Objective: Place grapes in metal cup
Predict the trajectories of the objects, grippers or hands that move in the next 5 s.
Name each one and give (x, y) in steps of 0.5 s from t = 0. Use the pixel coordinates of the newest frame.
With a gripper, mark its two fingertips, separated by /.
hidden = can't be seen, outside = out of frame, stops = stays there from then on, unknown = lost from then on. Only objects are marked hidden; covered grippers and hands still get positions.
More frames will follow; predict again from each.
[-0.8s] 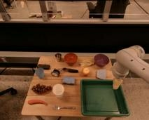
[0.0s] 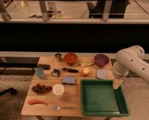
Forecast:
robot's right gripper: (115, 87)/(111, 70) (115, 87)/(111, 70) (115, 87)/(111, 70) (115, 87)/(110, 70) (115, 87)/(110, 70) (114, 88)/(109, 71) (105, 88)/(100, 71) (98, 89)/(92, 72) (91, 90)/(85, 73) (85, 91)/(79, 74) (79, 92)/(72, 76)

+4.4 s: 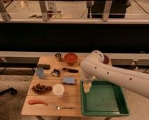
white paper cup: (58, 91) (58, 91) (58, 92) (58, 92) (58, 93) (58, 93) (58, 94) (58, 94) (58, 94) (58, 95) (57, 95)
robot's right gripper: (86, 91)/(80, 74) (79, 92)/(72, 75) (76, 92)/(69, 76) (71, 93)/(64, 76) (65, 93)/(58, 76) (61, 92)/(55, 76) (58, 93)/(52, 77) (56, 93)/(50, 77) (53, 93)/(48, 77) (52, 94)/(47, 78) (50, 93)/(46, 78)

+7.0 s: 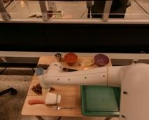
bunch of dark grapes: (42, 89) (42, 89) (42, 89) (42, 89) (43, 88) (46, 86) (47, 85) (47, 82) (47, 79) (47, 76) (47, 73)
robot's right gripper: (43, 94)/(38, 78) (39, 94)/(34, 78) (38, 95)/(33, 79) (37, 94)/(32, 80) (39, 94)/(34, 80) (43, 88)/(41, 84) (42, 84)/(42, 84) (41, 78)/(41, 77) (44, 68)/(44, 67) (45, 65)/(44, 64) (45, 68)/(45, 66)

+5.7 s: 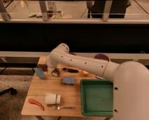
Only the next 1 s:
bunch of dark grapes: (47, 69) (47, 65) (47, 62)
robot's right gripper: (46, 68)/(46, 67) (45, 65)/(45, 64) (45, 61)/(44, 60)

